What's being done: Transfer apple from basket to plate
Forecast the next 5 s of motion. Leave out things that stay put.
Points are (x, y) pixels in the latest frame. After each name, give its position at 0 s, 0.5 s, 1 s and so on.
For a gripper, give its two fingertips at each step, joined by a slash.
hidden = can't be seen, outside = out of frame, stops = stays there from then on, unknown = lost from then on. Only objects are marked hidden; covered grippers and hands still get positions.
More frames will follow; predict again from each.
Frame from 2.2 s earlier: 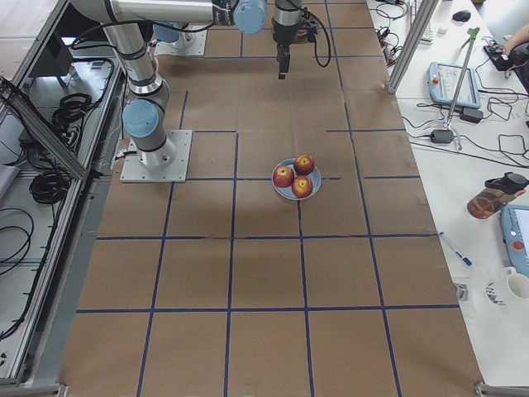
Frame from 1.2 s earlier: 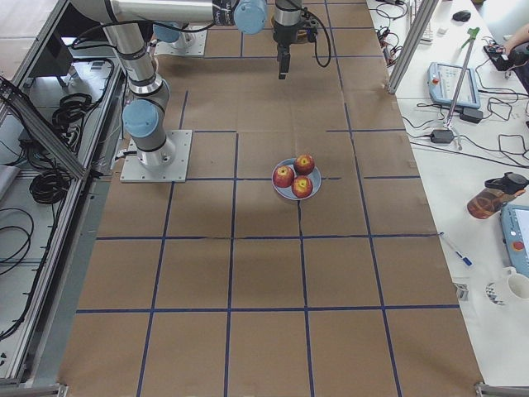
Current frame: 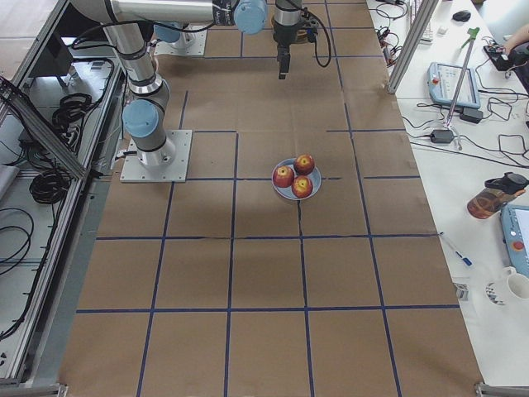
robot's left gripper: outside outside outside outside (295, 3)/(291, 13) (301, 9)/(297, 18) (304, 18)/(300, 27) (298, 25)/(295, 34) (296, 28)/(293, 36) (298, 24)/(296, 29) (300, 29)/(299, 35)

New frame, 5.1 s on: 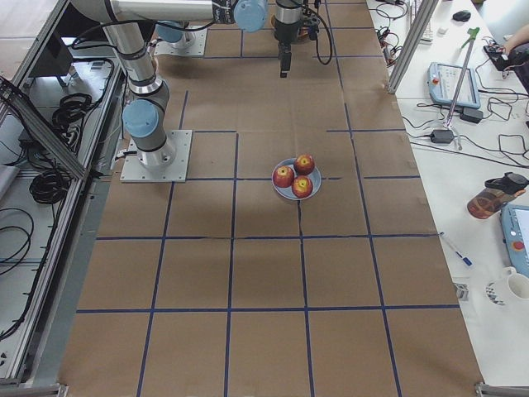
robot's left gripper: (300, 32)/(299, 38) (294, 58)/(295, 65) (294, 75)/(294, 82) (295, 84)/(296, 90) (295, 82)/(295, 91) (298, 58)/(299, 70) (286, 3)/(285, 14) outside stops
robot's right gripper: (282, 60)/(283, 77) (282, 61)/(283, 77) (282, 61)/(283, 77) (282, 60)/(283, 77) (282, 61)/(283, 77) (282, 60)/(283, 77) (284, 60)/(285, 77) (290, 54)/(291, 70) (298, 49)/(298, 63) (299, 57)/(298, 70) (297, 69)/(297, 82)

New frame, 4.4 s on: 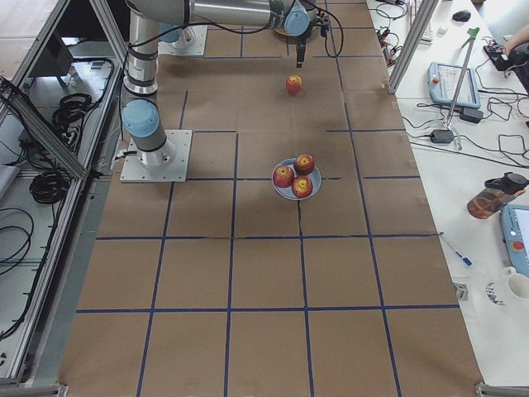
red-yellow apple: (293, 84) (293, 84) (293, 84) (293, 84) (293, 84) (293, 84) (293, 84) (293, 84) (295, 94) (298, 105) (300, 117)
robot's right gripper: (299, 55)/(299, 68) (297, 66)/(297, 79) (295, 76)/(295, 89) (294, 82)/(294, 93) (298, 83)/(298, 92) (300, 79)/(300, 88) (299, 80)/(299, 89) (297, 82)/(297, 90) (302, 77)/(302, 85) (306, 81)/(306, 89) (303, 115)/(305, 124)

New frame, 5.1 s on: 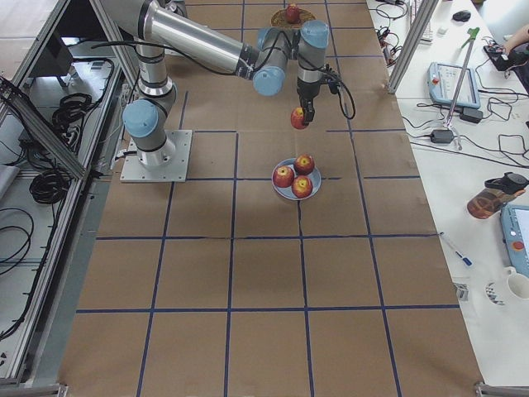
red-yellow apple: (300, 118) (298, 136) (297, 154) (297, 164) stops
robot's right gripper: (302, 119)/(305, 128) (293, 157)/(296, 167) (295, 162)/(298, 173) (301, 160)/(304, 171) (299, 162)/(303, 173) (299, 156)/(305, 175) (304, 138)/(311, 157) (298, 106)/(303, 124) (287, 69)/(289, 86) (283, 57)/(283, 73) (283, 57)/(283, 73)

